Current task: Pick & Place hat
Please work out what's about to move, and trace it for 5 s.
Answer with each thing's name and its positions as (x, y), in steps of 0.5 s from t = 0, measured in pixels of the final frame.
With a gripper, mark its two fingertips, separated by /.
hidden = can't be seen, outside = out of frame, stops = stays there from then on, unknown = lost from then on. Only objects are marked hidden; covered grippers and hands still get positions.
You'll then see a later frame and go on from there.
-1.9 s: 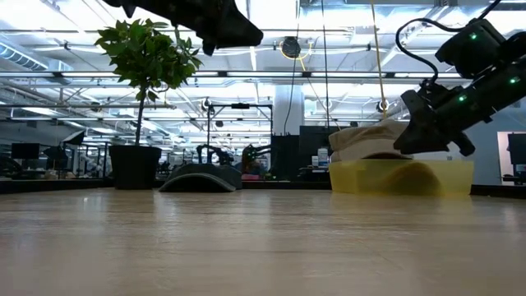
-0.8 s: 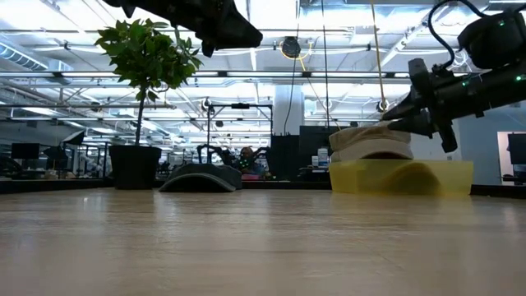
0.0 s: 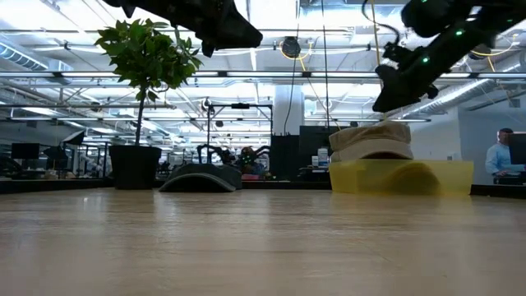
tan cap: (371, 143) (371, 143) (371, 144) (371, 145) (369, 135) (366, 124) (369, 120) (379, 141) (379, 150) stops
right gripper: (373, 109)/(378, 111) (356, 127)/(361, 128) (361, 120)/(365, 122) (366, 113)/(370, 115) (366, 110)/(370, 111) (365, 107)/(370, 108) (371, 109)/(376, 111) (379, 130)/(383, 131) (377, 142)/(382, 142) (378, 139)/(382, 139) (377, 124)/(382, 126)

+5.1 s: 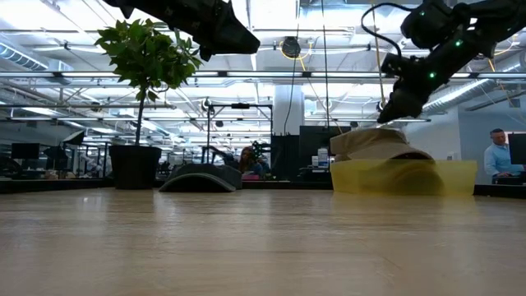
tan cap: (378, 147) (376, 153) (375, 156) stops
left gripper: (258, 43)/(255, 51) (258, 43)/(255, 51) (258, 43)/(255, 51) (256, 43)/(252, 51) (246, 46)/(243, 53) (236, 54)/(234, 61) (241, 79)/(238, 84) (238, 101)/(234, 104) stops
right gripper: (377, 121)/(381, 123) (387, 144)/(391, 146) (392, 154)/(396, 157) (391, 153)/(395, 155) (380, 119)/(384, 122) (366, 81)/(368, 85) (361, 112)/(364, 115) (361, 141)/(366, 143) (370, 162)/(377, 161) (374, 173)/(381, 170) (375, 174)/(382, 172)

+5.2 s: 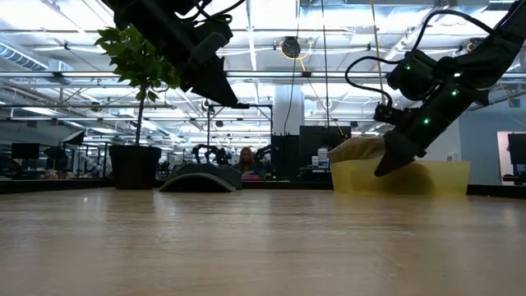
dark gray cap: (201, 178) (201, 178) (201, 178) (201, 178) (201, 178) (203, 178) (205, 178) (220, 132) (225, 67) (215, 19) (205, 2)
left gripper: (237, 102)/(233, 106) (221, 123)/(213, 127) (210, 147)/(209, 145) (199, 170)/(205, 164) (187, 194)/(201, 183) (188, 192)/(198, 183) (189, 191)/(196, 184) (192, 97)/(198, 95) (188, 51)/(193, 49) outside outside
right gripper: (376, 174)/(382, 172) (365, 146)/(371, 147) (364, 140)/(369, 141) (362, 134)/(367, 136) (361, 127)/(365, 130) (361, 127)/(365, 130) (361, 127)/(365, 130) (360, 126)/(364, 129) (356, 119)/(360, 122) (351, 109)/(356, 112) (351, 108)/(355, 111)

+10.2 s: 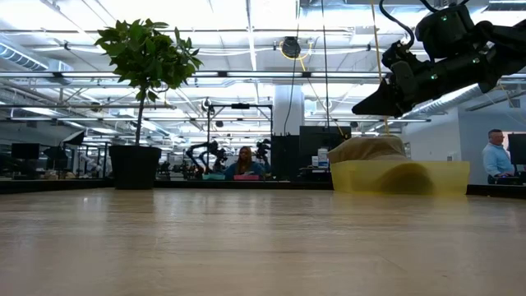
left gripper: outside outside outside outside outside outside outside (262, 36)/(259, 49) (271, 20)/(267, 33) (265, 18)/(262, 30) (229, 16)/(228, 29)
right gripper: (352, 110)/(356, 113) (352, 110)/(356, 114) (353, 112)/(357, 115) (353, 112)/(357, 115) (353, 112)/(357, 115) (353, 112)/(357, 115) (353, 112)/(357, 115) (352, 110)/(356, 113) (352, 83)/(355, 87) (353, 77)/(355, 81) (365, 64)/(368, 69)

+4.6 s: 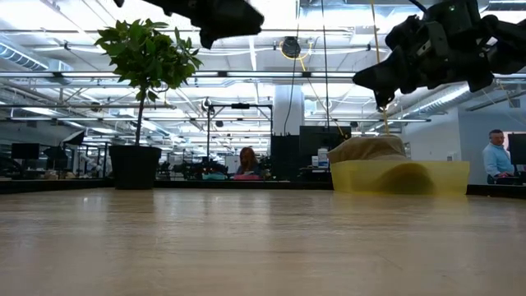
left gripper: (263, 18)/(260, 30) (221, 16)/(220, 29) (175, 16)/(178, 31) (146, 15)/(152, 30) (136, 28)/(141, 42) (131, 37)/(138, 51) (123, 40)/(131, 54) (115, 44)/(123, 57) (117, 53)/(125, 65) (122, 65)/(130, 75) (125, 72)/(133, 81)
right gripper: (353, 77)/(355, 81) (368, 61)/(371, 66) (380, 61)/(382, 66) (398, 65)/(399, 69) (404, 76)/(406, 79) (405, 75)/(406, 79) (405, 70)/(406, 74) (404, 64)/(407, 68) (405, 62)/(407, 67) stops

